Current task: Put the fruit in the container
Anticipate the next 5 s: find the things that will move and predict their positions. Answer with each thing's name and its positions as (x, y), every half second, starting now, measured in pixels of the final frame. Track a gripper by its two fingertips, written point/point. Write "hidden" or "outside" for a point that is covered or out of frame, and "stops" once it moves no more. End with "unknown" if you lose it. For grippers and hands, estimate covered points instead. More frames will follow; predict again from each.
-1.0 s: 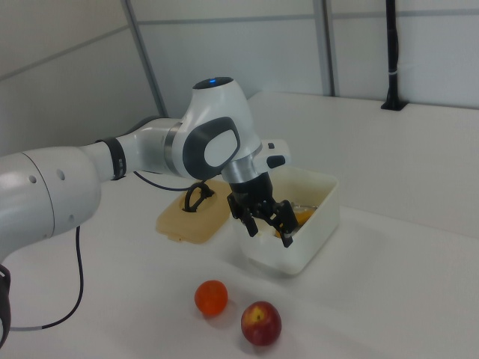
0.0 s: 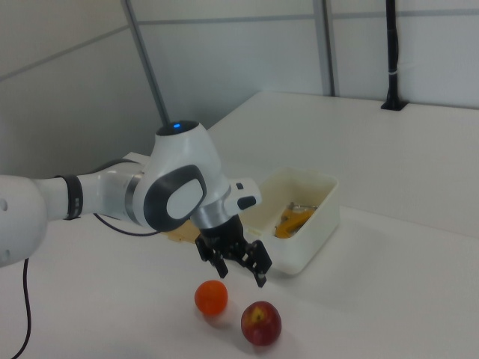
red apple: (261, 323) (263, 325) (266, 326) (269, 280) (273, 234) (276, 213) (278, 225) (280, 235) stops
orange: (211, 298) (211, 298) (211, 298) (211, 298) (211, 298) (211, 298) (211, 298) (211, 298) (212, 298) (213, 298) (225, 251)
gripper: (263, 283)/(227, 275) (273, 321)/(237, 314) (283, 338)/(248, 333) (290, 291)/(258, 284) (288, 218)/(259, 207) (288, 222)/(259, 209) (262, 227)/(229, 215) (234, 273)/(200, 266) (229, 297)/(195, 295) (226, 304)/(199, 304) (237, 258)/(212, 256)

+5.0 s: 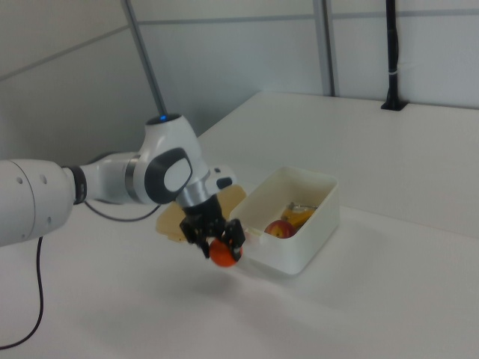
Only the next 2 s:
orange: (225, 251) (253, 200) (253, 209) (253, 219) (254, 229)
gripper: (237, 258)/(212, 256) (264, 210)/(239, 203) (275, 216)/(245, 207) (268, 235)/(237, 226) (266, 240)/(233, 231)

